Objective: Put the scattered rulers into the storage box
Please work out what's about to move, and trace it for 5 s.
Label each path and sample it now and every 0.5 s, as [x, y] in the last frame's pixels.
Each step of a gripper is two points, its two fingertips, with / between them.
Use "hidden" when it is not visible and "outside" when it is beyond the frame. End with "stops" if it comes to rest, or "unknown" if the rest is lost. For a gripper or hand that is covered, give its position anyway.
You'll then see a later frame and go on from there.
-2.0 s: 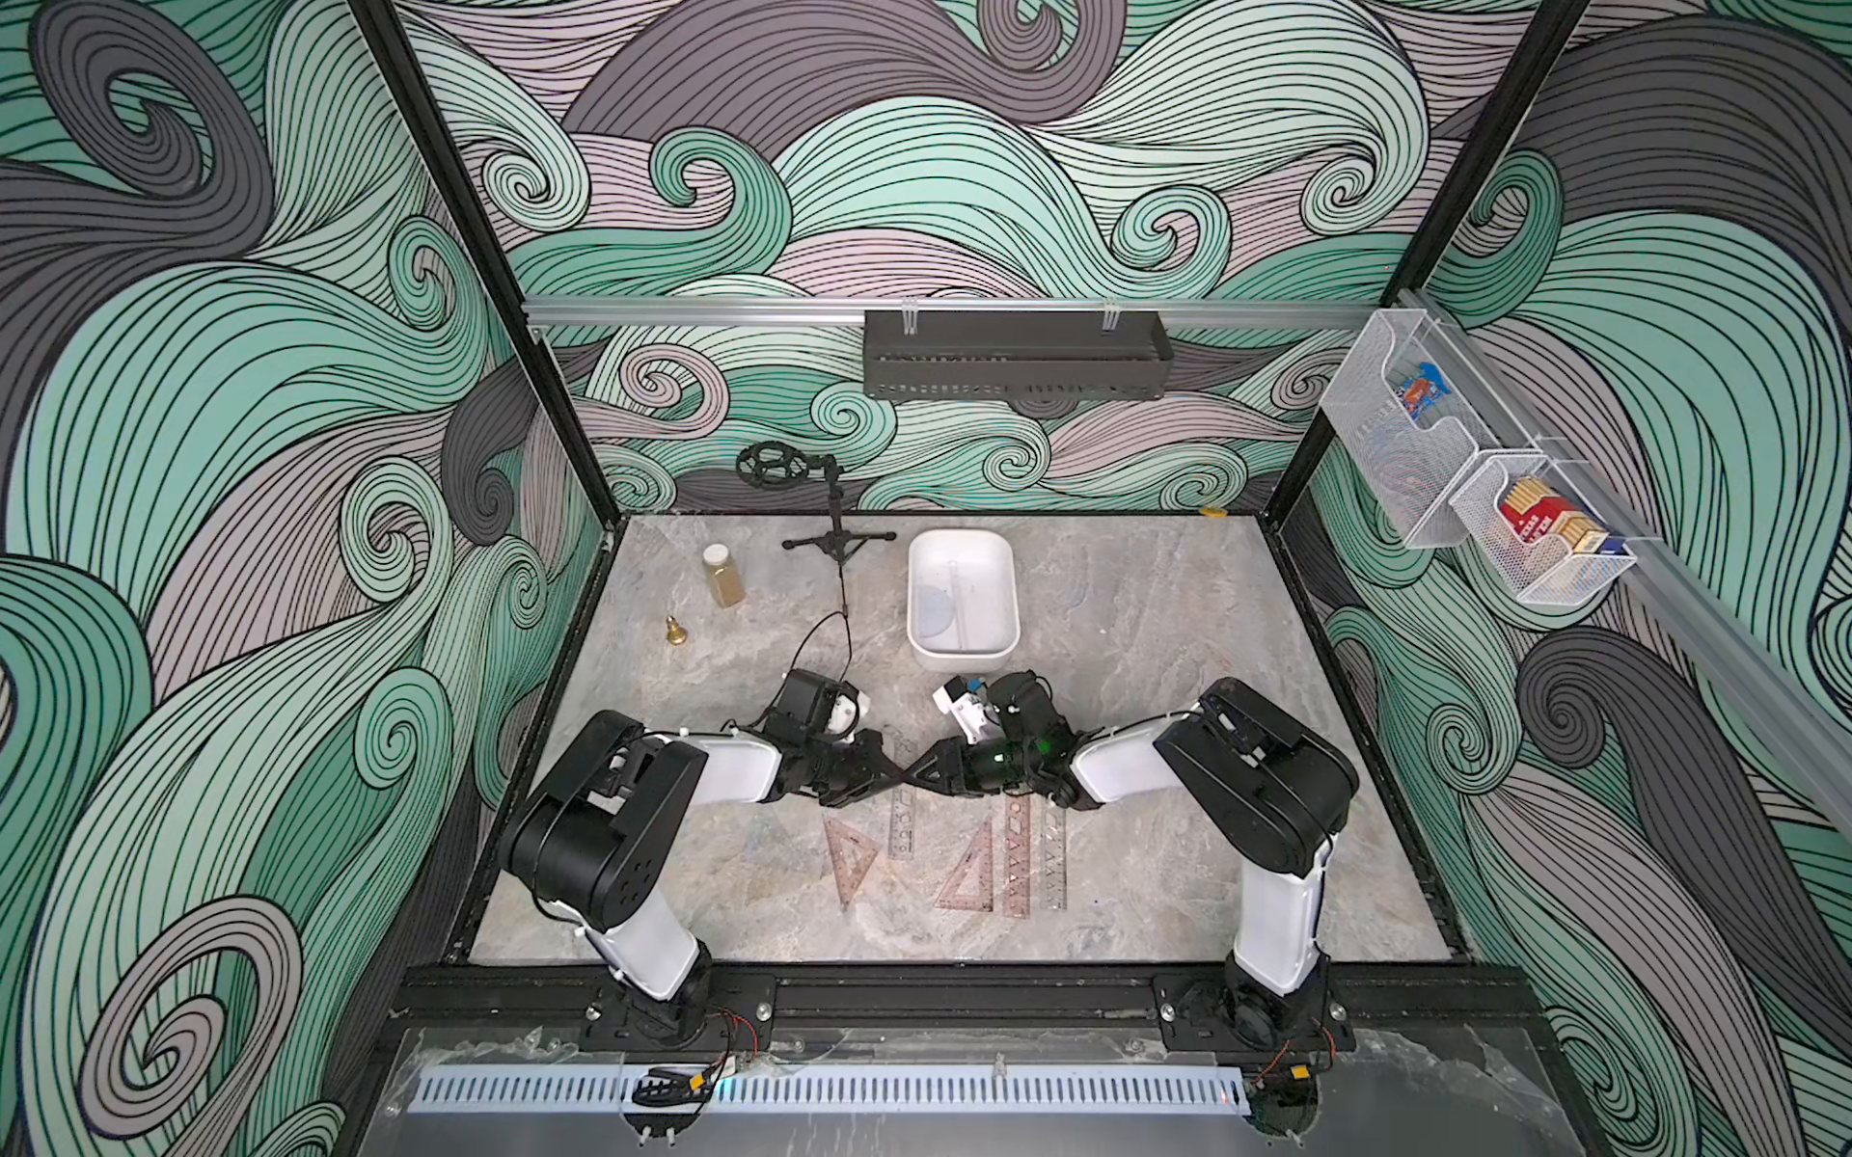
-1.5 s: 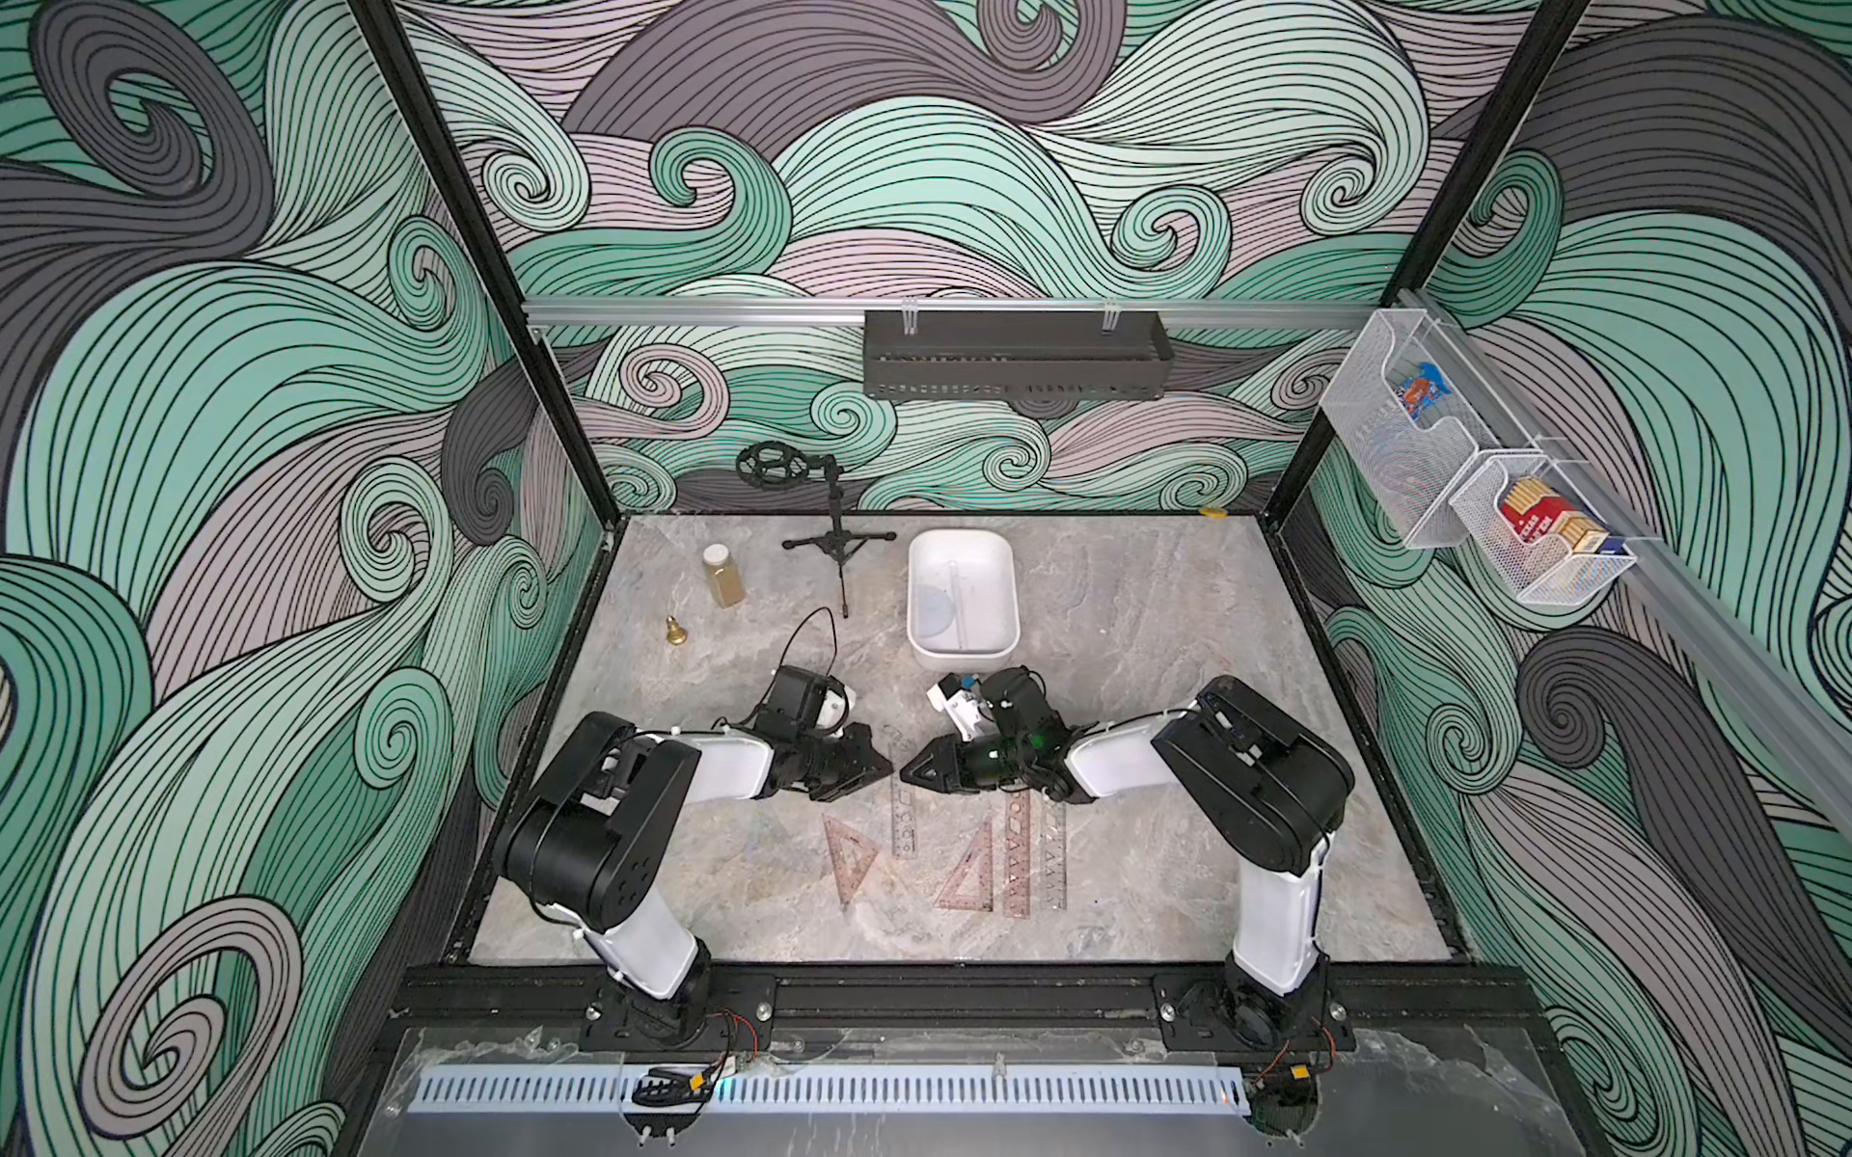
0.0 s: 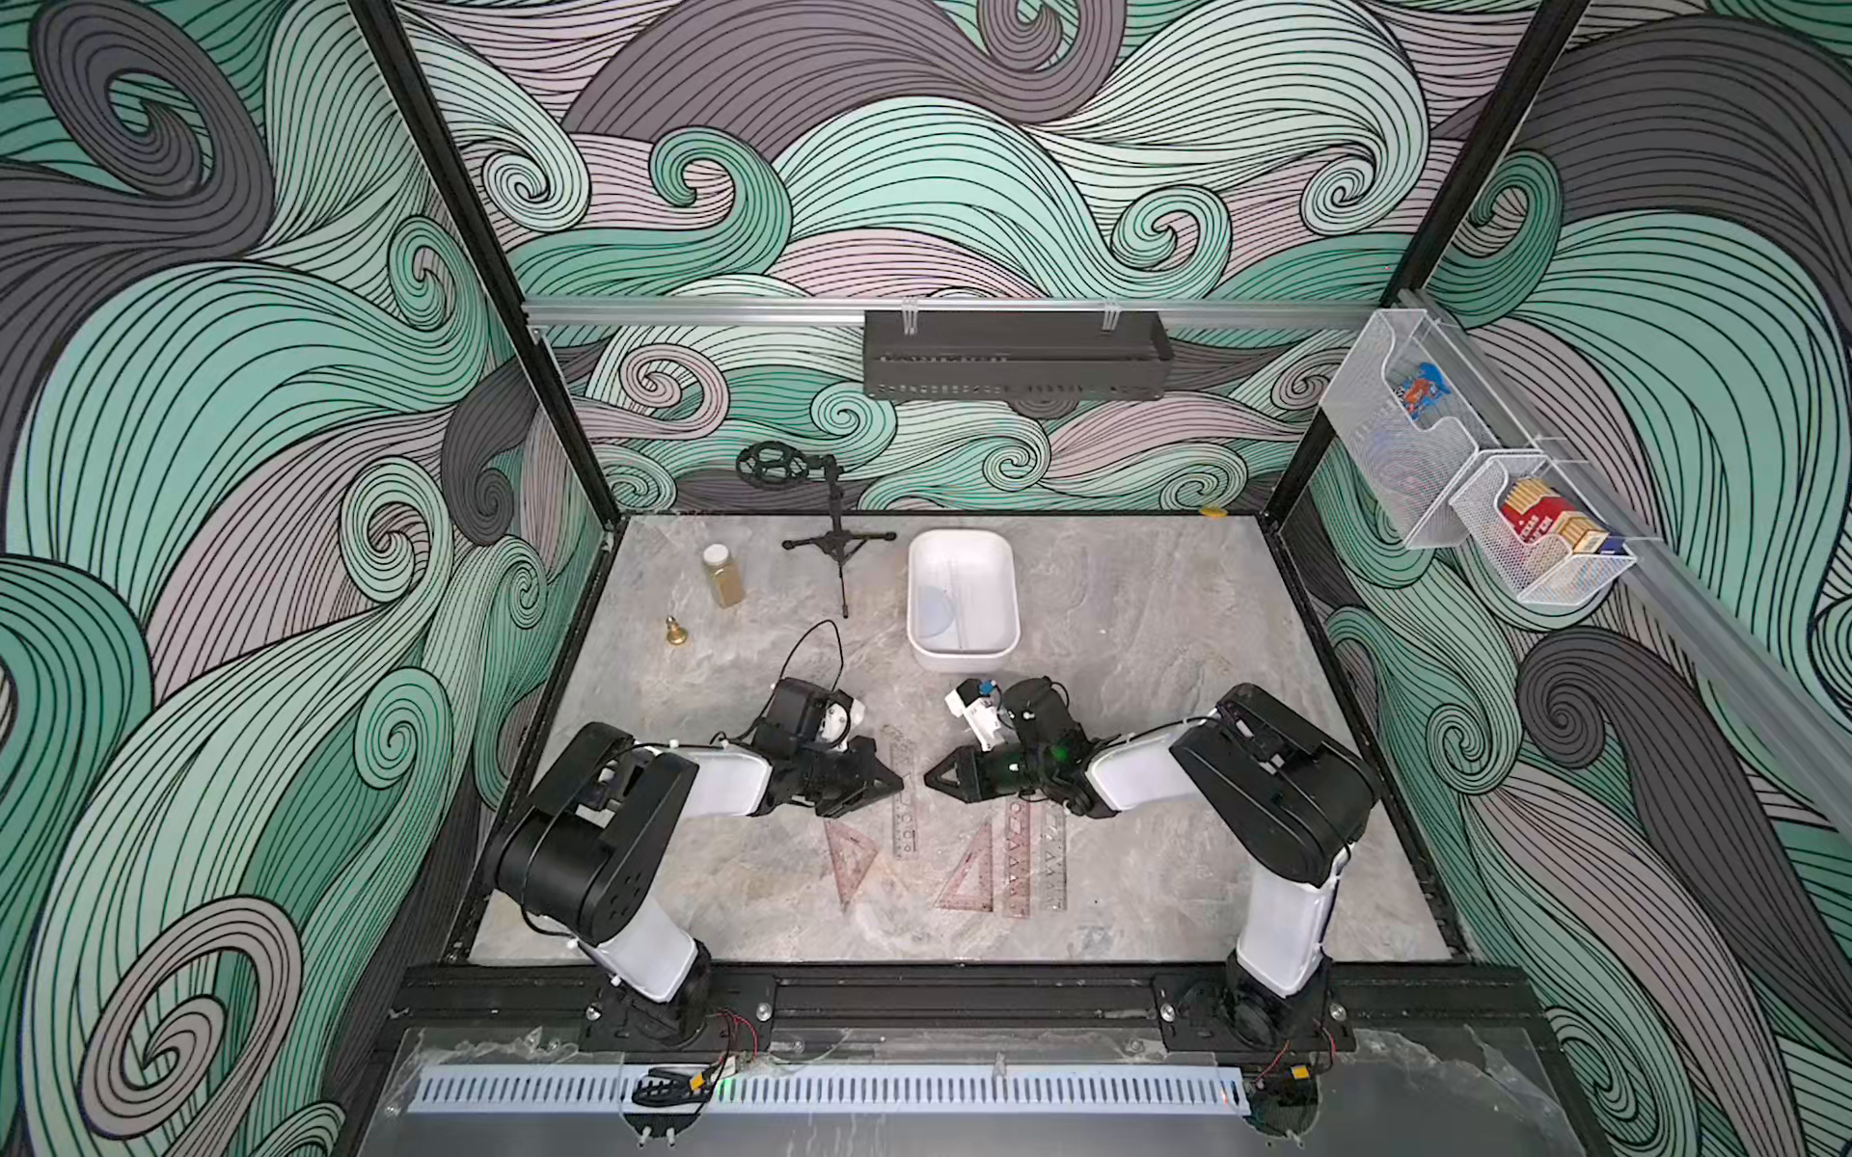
short clear ruler: [903, 816] [903, 816] [903, 816] [903, 816] [903, 816] [903, 816] [902, 815] [899, 812] [896, 809] [914, 795] [931, 783]
robot's left gripper: [900, 787]/[902, 786] [899, 785]/[901, 784] [899, 778]/[901, 777] [896, 774]/[898, 773] [887, 770]/[889, 769] [882, 771]/[884, 770] [841, 776]/[861, 763] [840, 780]/[859, 767] [835, 779]/[854, 766] [831, 777]/[850, 763] [848, 759]/[868, 746]
robot's right gripper: [925, 781]/[930, 780] [922, 778]/[928, 777] [913, 783]/[923, 781] [908, 780]/[919, 778] [907, 784]/[918, 782] [909, 783]/[920, 780] [897, 800]/[916, 785] [905, 783]/[925, 766] [871, 820]/[884, 805] [908, 844]/[919, 831] [930, 796]/[945, 784]

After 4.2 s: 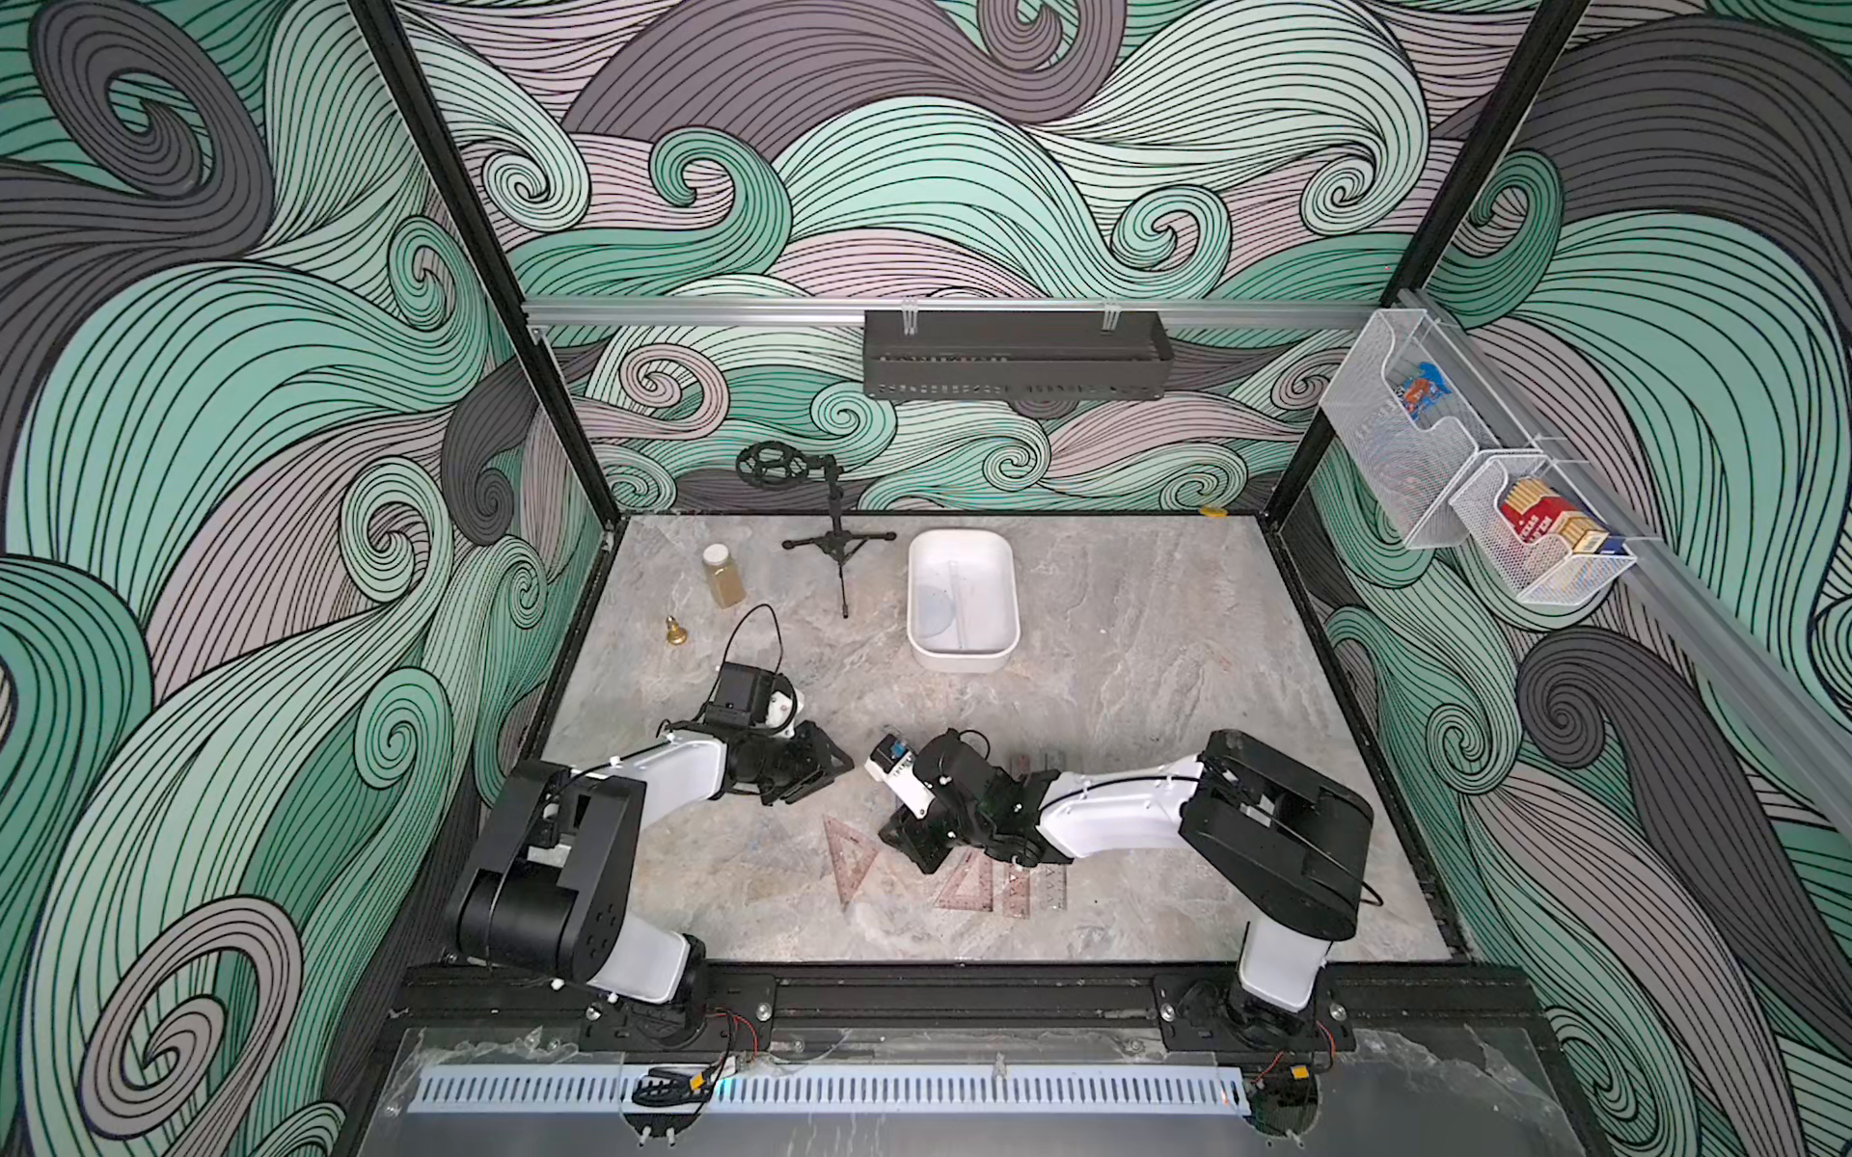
short clear ruler: [894, 807] [928, 788] [935, 787] [944, 795] [932, 795] stops
robot's left gripper: [832, 778]/[851, 764] [831, 777]/[850, 764] [895, 714]/[914, 704] [943, 747]/[963, 741] [918, 762]/[937, 757] [890, 774]/[909, 768] [890, 788]/[908, 782] [900, 801]/[921, 793] [876, 781]/[903, 767] stops
robot's right gripper: [882, 838]/[894, 824] [937, 824]/[950, 813] [922, 820]/[936, 808] [940, 841]/[953, 831] [955, 807]/[968, 800] [928, 766]/[942, 759] [911, 755]/[925, 748] [915, 734]/[921, 732] [920, 752]/[924, 750] stops

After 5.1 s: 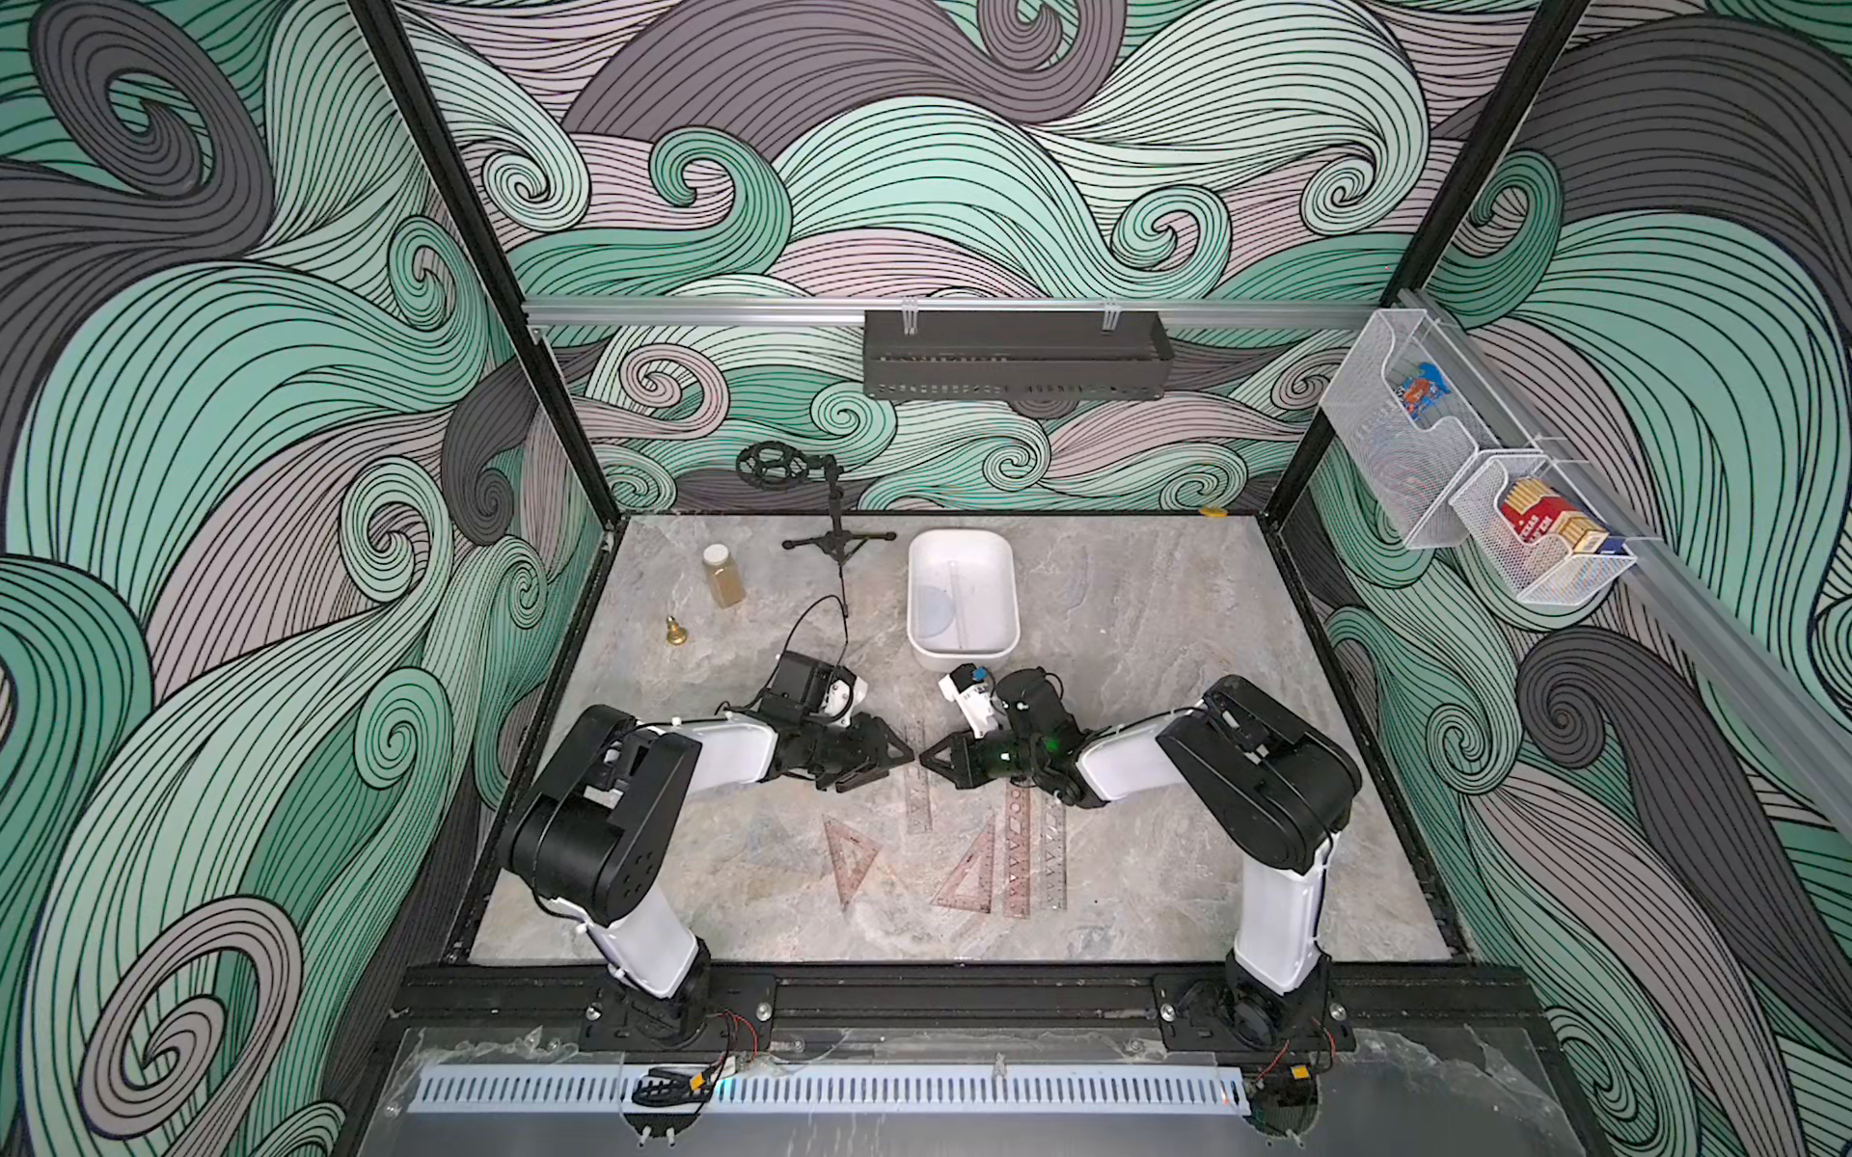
short clear ruler: [917, 793] [926, 791] [934, 790] [939, 791] [934, 789] [927, 790] [936, 752] [948, 695] [944, 673] [947, 594] [946, 563]
robot's left gripper: [887, 771]/[912, 758] [898, 769]/[919, 755] [913, 768]/[920, 763] [923, 772]/[927, 769] [923, 771]/[931, 767] [929, 771]/[931, 770] [940, 728]/[942, 727] [940, 699]/[942, 698] [942, 690]/[943, 689] [905, 681]/[930, 661] [866, 696]/[900, 681]
robot's right gripper: [921, 760]/[925, 759] [920, 765]/[924, 764] [923, 759]/[926, 758] [939, 758]/[945, 757] [939, 772]/[946, 771] [940, 777]/[948, 775] [941, 724]/[948, 728] [955, 710]/[961, 714] [944, 711]/[944, 713] [952, 629]/[954, 629] [945, 582]/[946, 582]

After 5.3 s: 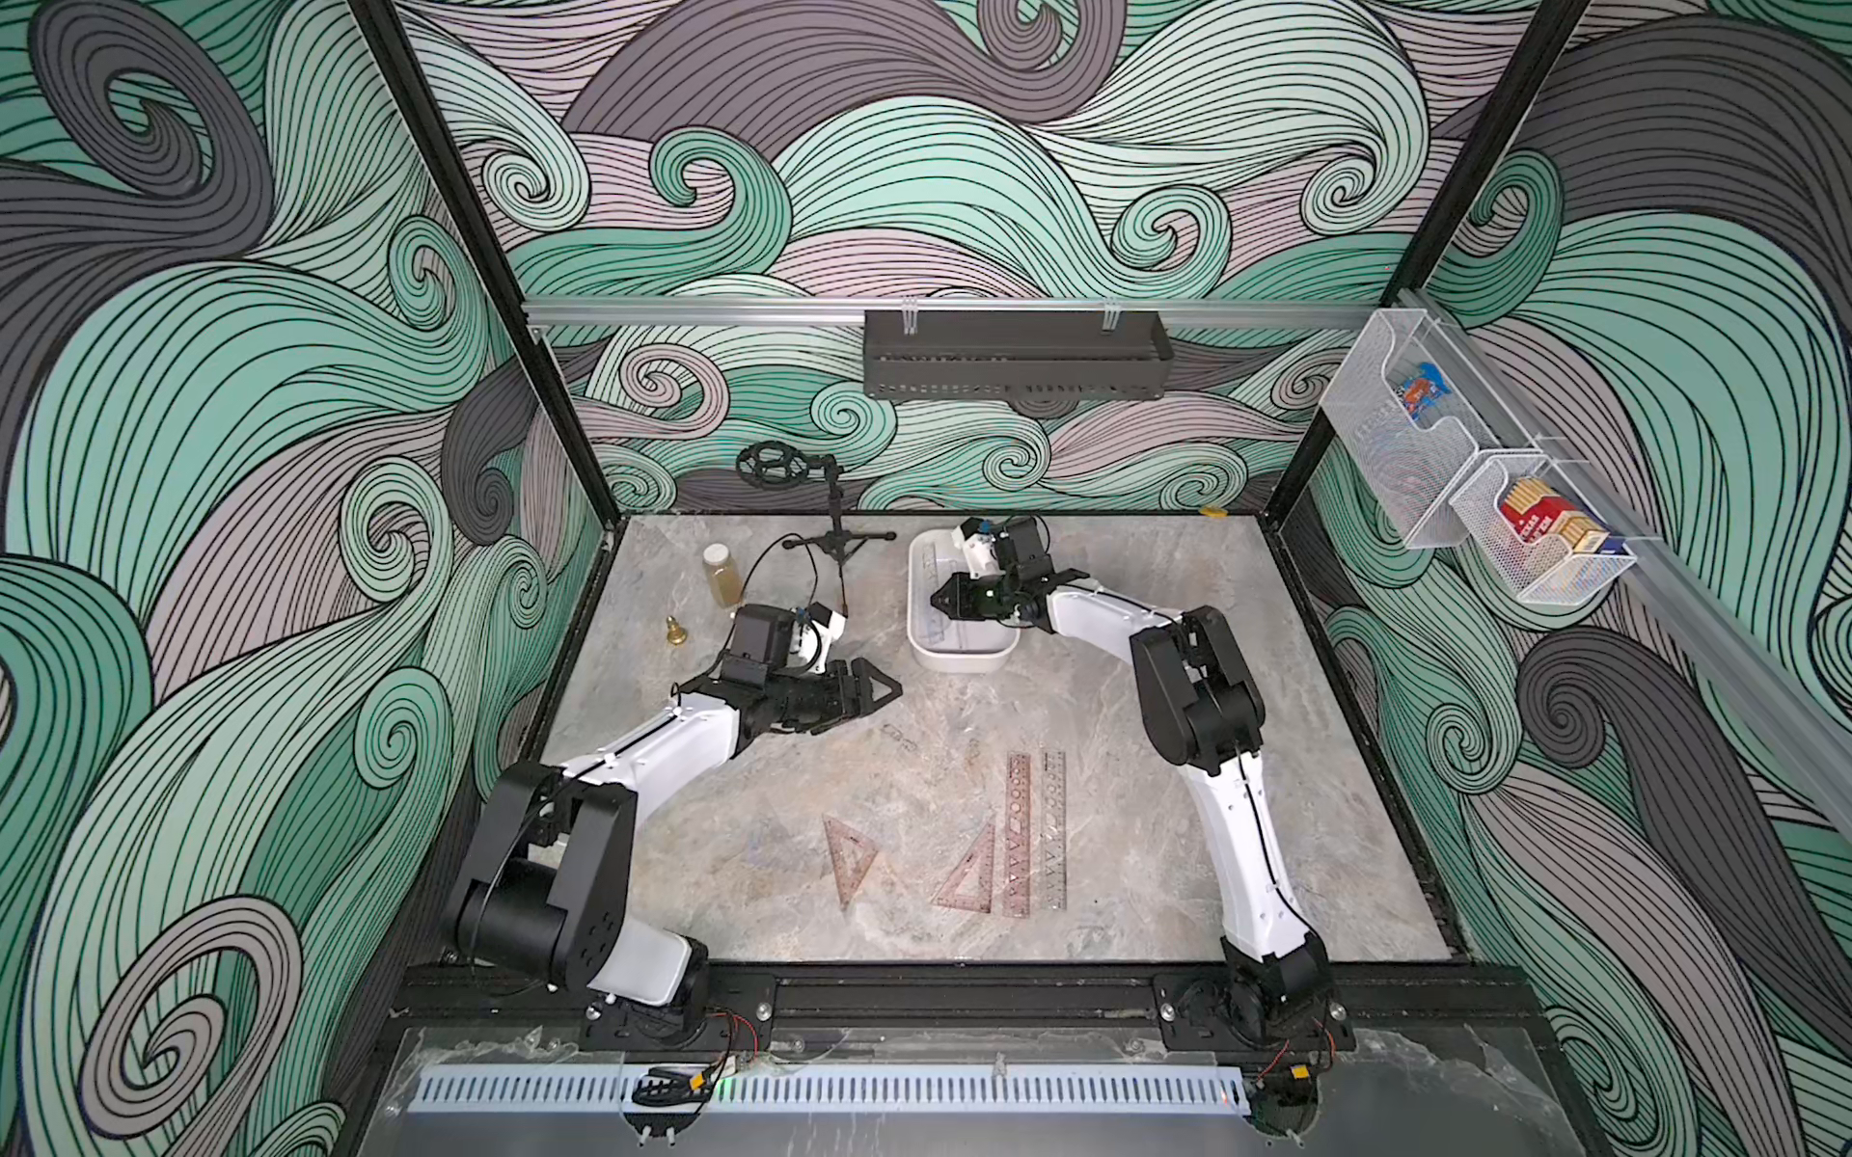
pink triangle ruler: [969, 876] [969, 876] [969, 876] [969, 878] [957, 854] [937, 812] [929, 793] stops
robot's left gripper: [865, 705]/[900, 690] [862, 717]/[897, 702] [871, 752]/[910, 741] [865, 760]/[905, 750] [860, 763]/[901, 752] [856, 762]/[896, 749] [863, 780]/[900, 765] [864, 781]/[901, 765] [866, 781]/[898, 766] [872, 783]/[901, 769] [882, 783]/[910, 769]
robot's right gripper: [934, 599]/[939, 599] [929, 585]/[952, 586] [967, 724]/[995, 712] [976, 871]/[1008, 847] [969, 872]/[998, 848] [940, 807]/[968, 786] [930, 756]/[960, 736] [942, 796]/[969, 783] [943, 756]/[962, 747] [944, 749]/[949, 746] [950, 769]/[955, 767]

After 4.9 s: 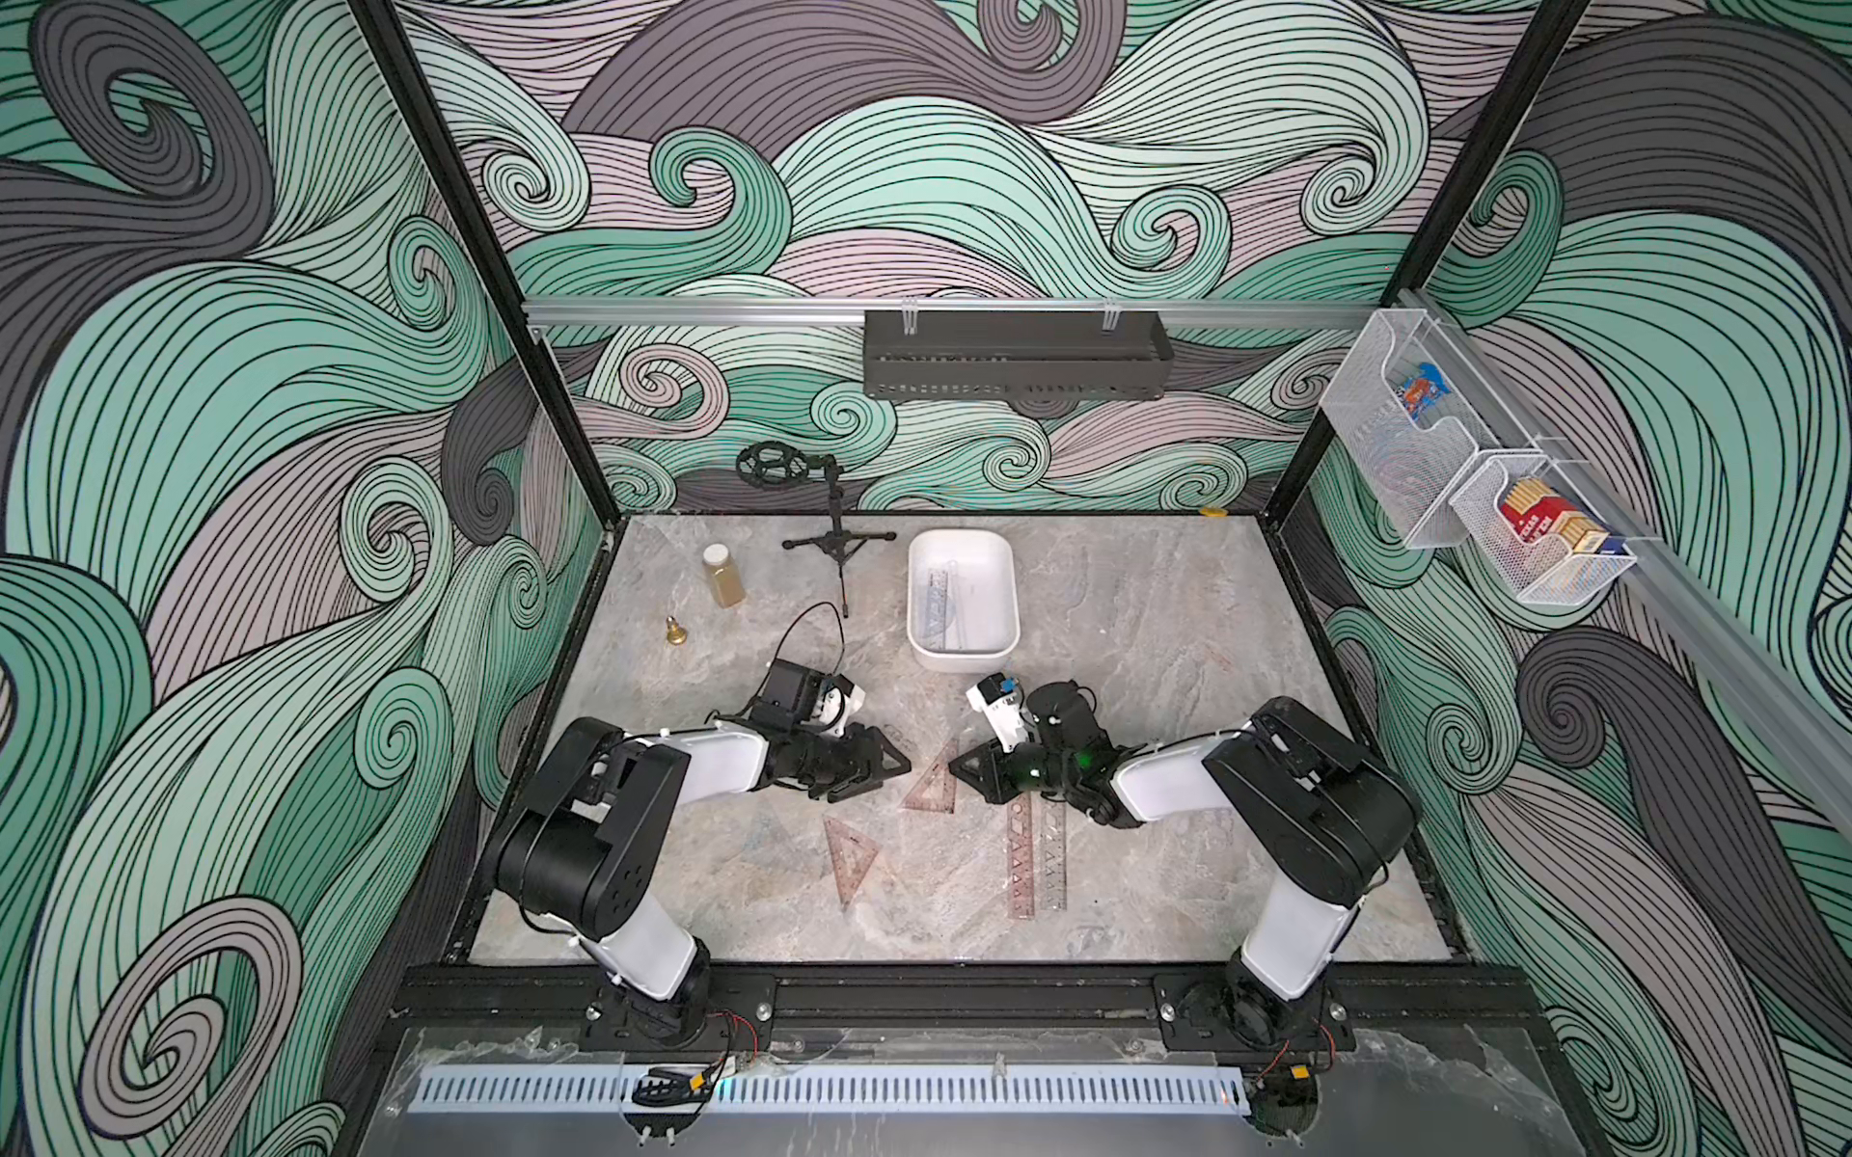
pink triangle ruler: [935, 787] [935, 787] [935, 787] [953, 805] [957, 809] [953, 801] [955, 785] [955, 784] [958, 786] [963, 790] [973, 802]
robot's left gripper: [881, 783]/[909, 769] [883, 784]/[911, 769] [906, 800]/[931, 787] [931, 806]/[952, 793] [915, 795]/[939, 782] [915, 794]/[940, 781] [915, 769]/[945, 754] [935, 742]/[970, 731] [967, 754]/[995, 749] [973, 767]/[983, 765] [961, 786]/[963, 785]
robot's right gripper: [950, 768]/[955, 766] [949, 772]/[954, 769] [950, 772]/[954, 769] [954, 780]/[958, 778] [959, 770]/[963, 768] [968, 823]/[972, 821] [962, 818]/[966, 816] [962, 815]/[965, 813] [962, 813]/[965, 811] [963, 809]/[966, 808] [973, 796]/[978, 793]

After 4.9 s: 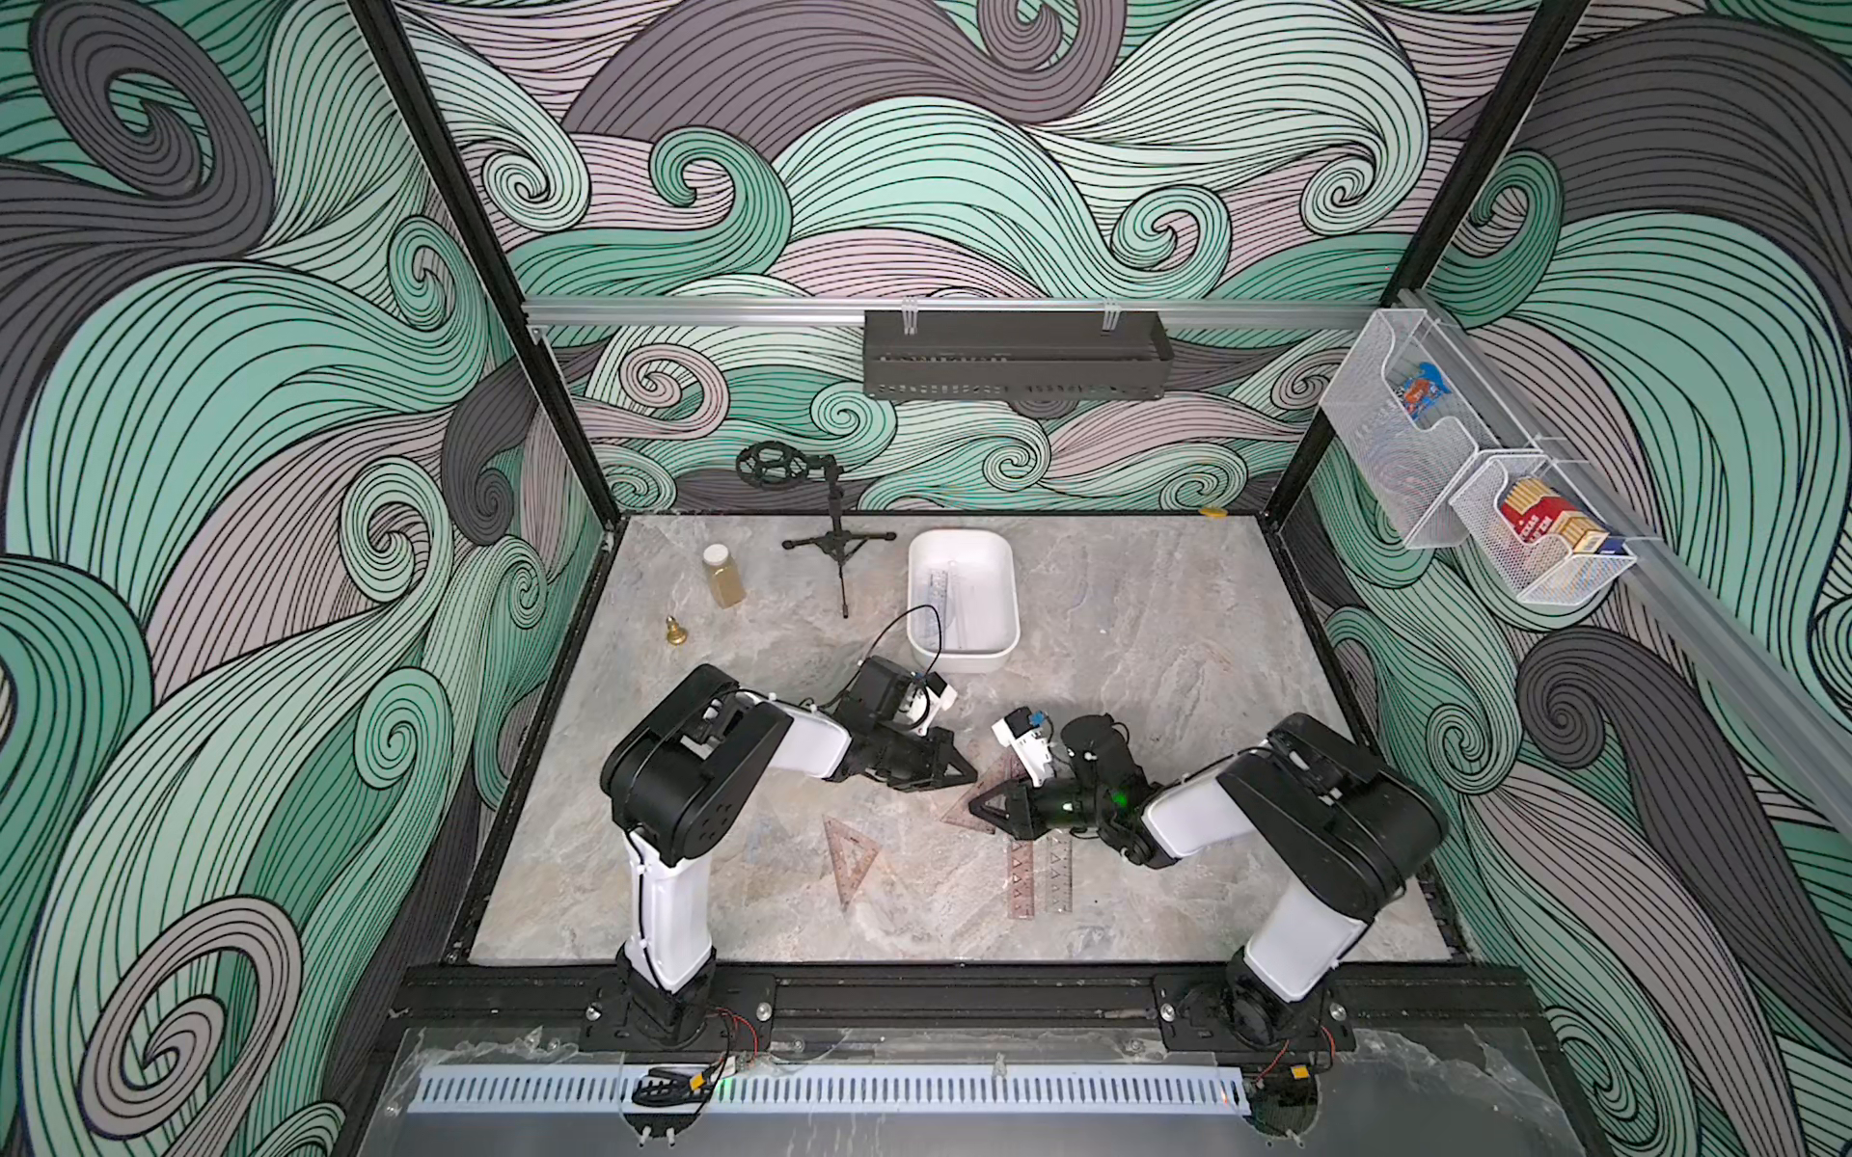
robot's left gripper: [970, 782]/[972, 782] [924, 790]/[932, 788] [894, 789]/[906, 784] [869, 788]/[883, 781] [865, 783]/[893, 769] [863, 782]/[893, 767] [858, 762]/[892, 745] [863, 752]/[898, 734] [880, 746]/[913, 729] stops
robot's right gripper: [970, 807]/[974, 805] [989, 795]/[1002, 792] [972, 779]/[988, 774] [918, 764]/[932, 758] [980, 805]/[998, 799] [969, 797]/[986, 791] [966, 773]/[973, 770] [968, 793]/[974, 791] stops

